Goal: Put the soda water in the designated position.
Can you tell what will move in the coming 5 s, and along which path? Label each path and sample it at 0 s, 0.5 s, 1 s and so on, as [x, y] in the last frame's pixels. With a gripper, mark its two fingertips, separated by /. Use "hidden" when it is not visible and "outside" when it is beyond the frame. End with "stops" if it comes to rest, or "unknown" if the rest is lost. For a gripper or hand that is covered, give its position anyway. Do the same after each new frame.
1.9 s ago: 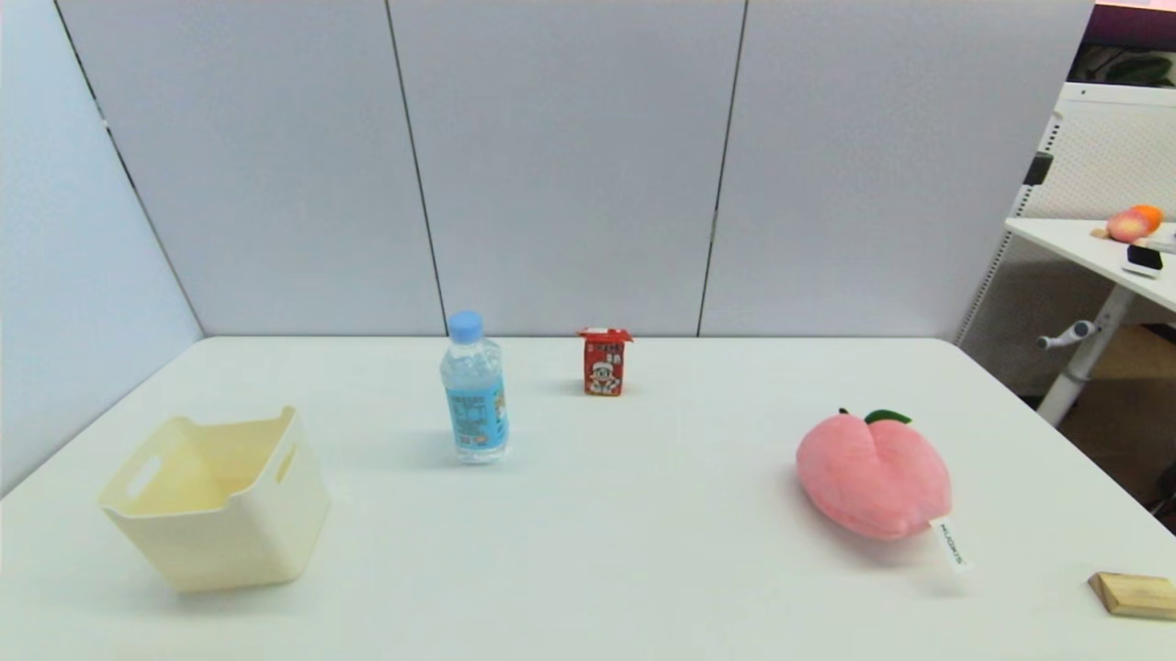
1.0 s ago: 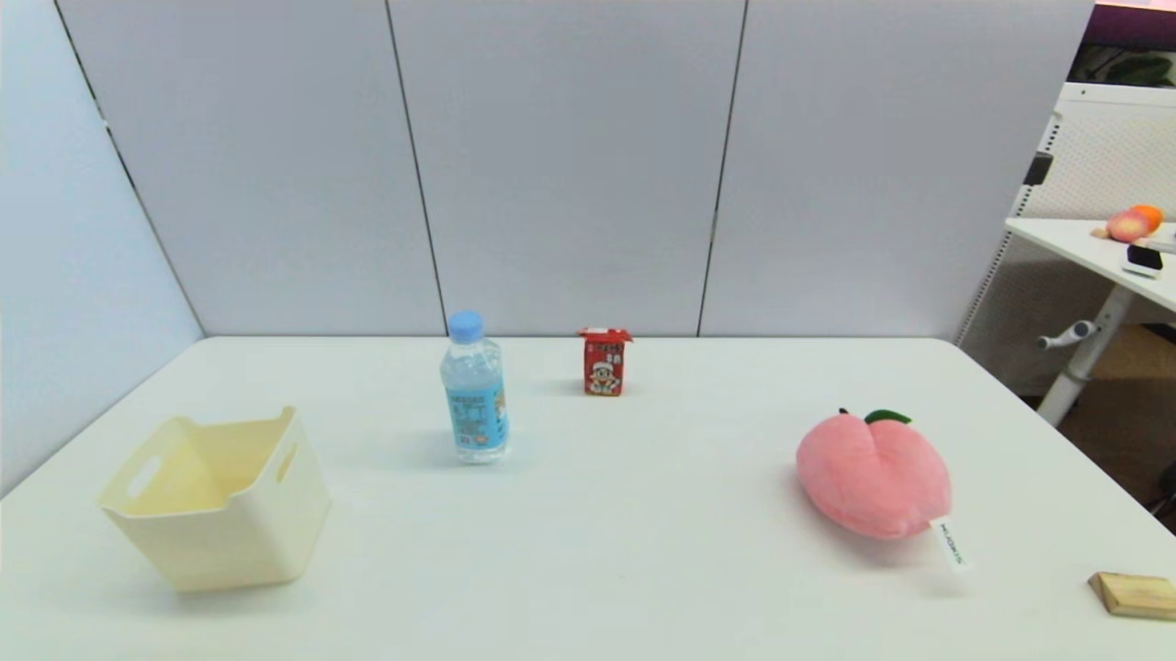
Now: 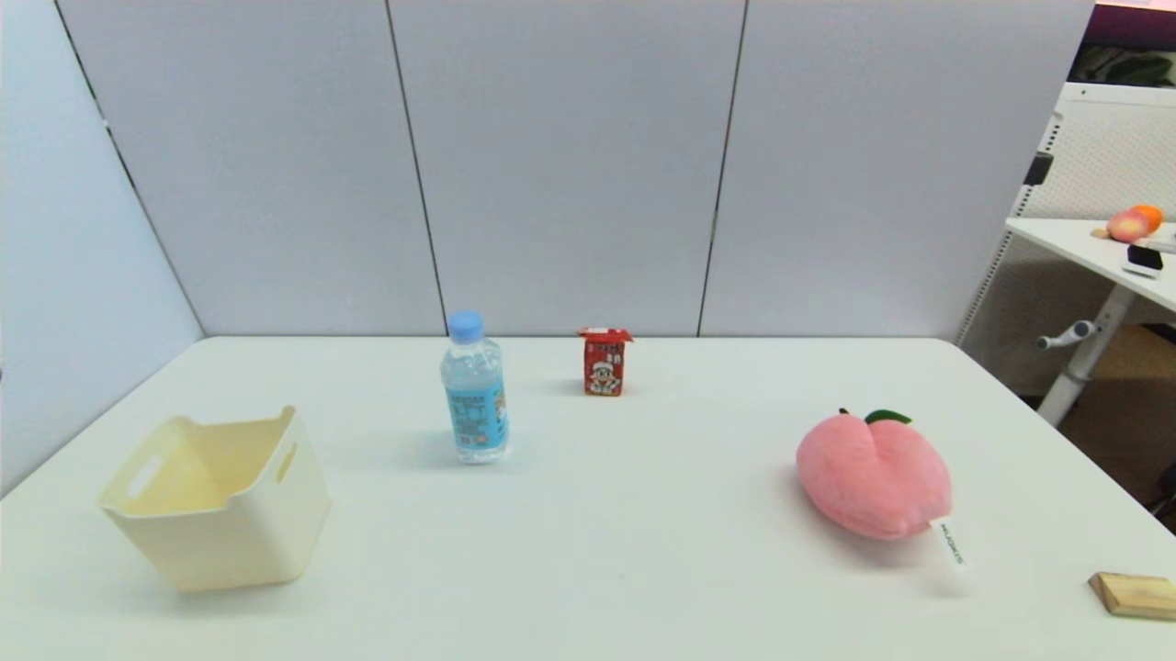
robot's left gripper: outside [196, 161]/[309, 200] [363, 194]/[442, 225] [408, 231]/[479, 260] [425, 276]/[493, 305] [435, 299]/[503, 328] [439, 313]/[506, 342] [442, 320]/[508, 348] [439, 314]/[506, 344] [439, 312]/[515, 338] [443, 308]/[525, 331]

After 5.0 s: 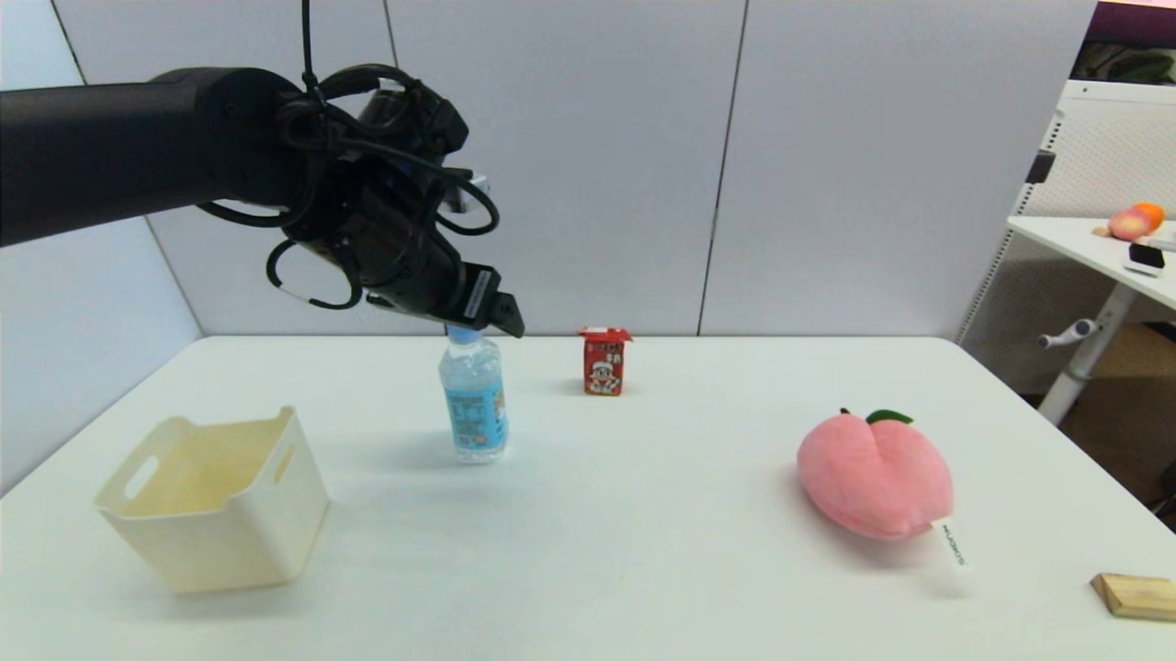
clear soda water bottle with blue cap and label: [474, 389] [474, 389] [474, 389] [474, 389] [474, 389] [472, 389] [472, 388] [481, 370] [498, 334] [520, 296] [544, 273]
robot's left gripper: [443, 308]/[525, 331] [436, 314]/[522, 329] [426, 316]/[514, 330] [427, 330]/[516, 344] [428, 328]/[517, 341] [450, 331]/[495, 338] [462, 330]/[487, 333] [471, 310]/[496, 313] [493, 269]/[518, 272] [515, 228]/[539, 231] [540, 208]/[563, 211]

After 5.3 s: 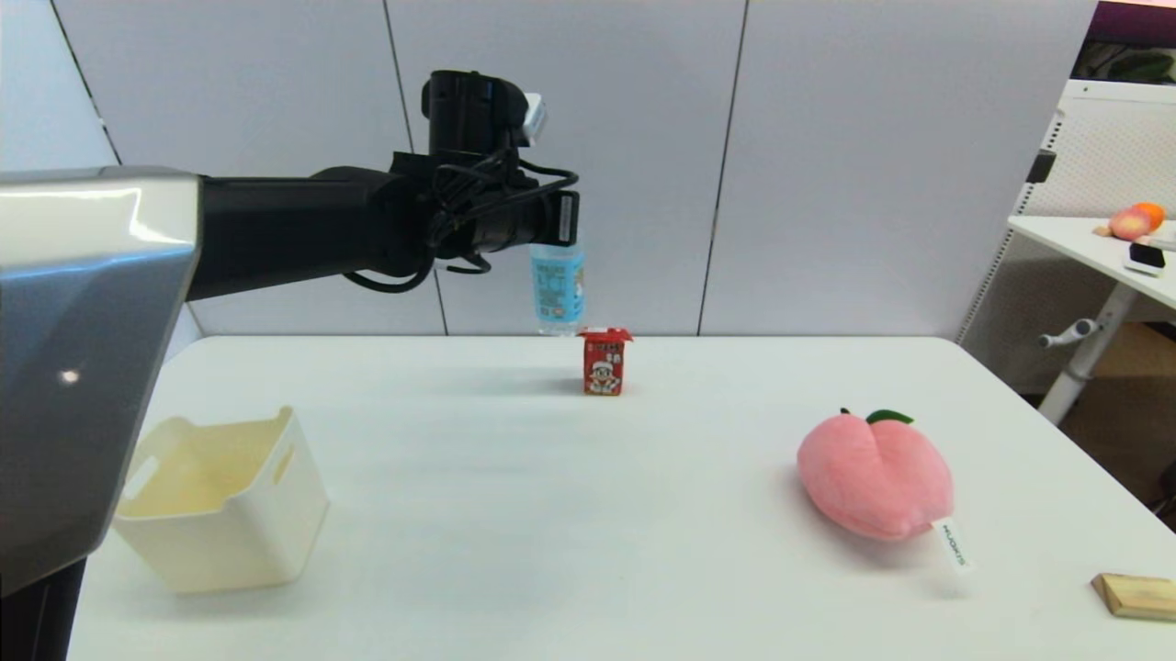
clear soda water bottle with blue cap and label: [557, 270] [555, 274] [558, 278] [563, 281] [568, 284] [573, 286] [586, 292] [597, 298] [602, 302] stops
robot's left gripper: [553, 206]/[575, 209] [555, 210]/[577, 214] [555, 216]/[577, 220] [557, 217]/[578, 220] [567, 224]/[588, 228] [572, 230]/[592, 234] [586, 238]/[606, 242] [599, 244]/[620, 248] [605, 249]/[625, 253] stops

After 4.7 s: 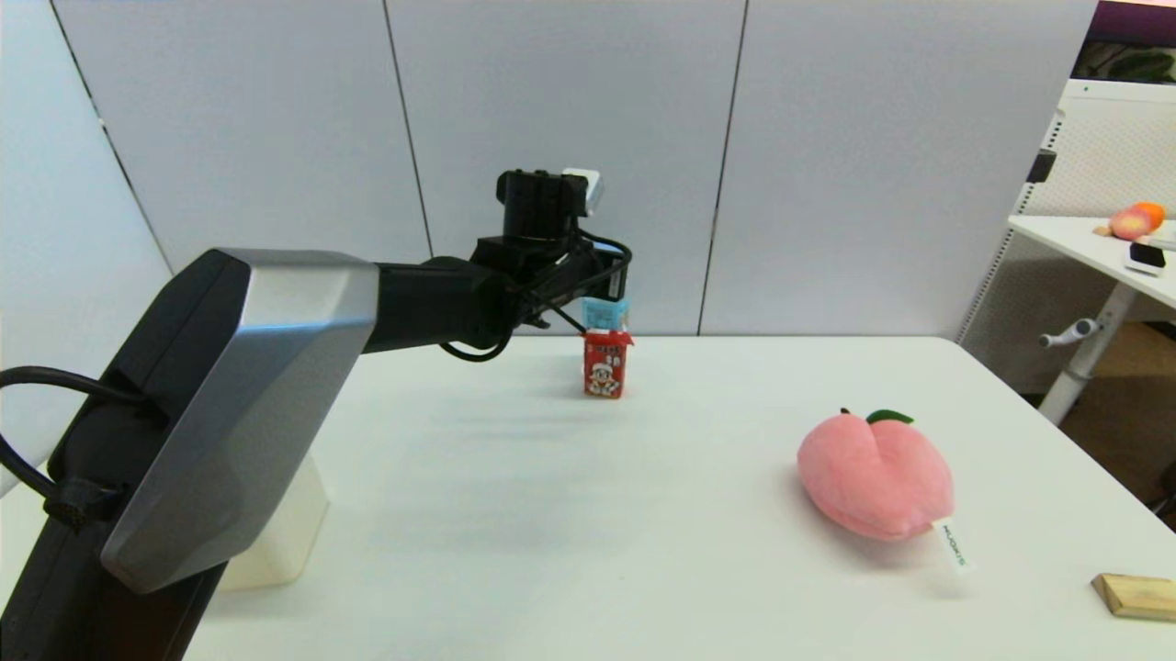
robot's left gripper: [606, 254]/[626, 258] [603, 249]/[632, 256] [590, 246]/[644, 258] [566, 226]/[635, 242] [442, 222]/[535, 250] [33, 342]/[182, 387] outside outside outside stops

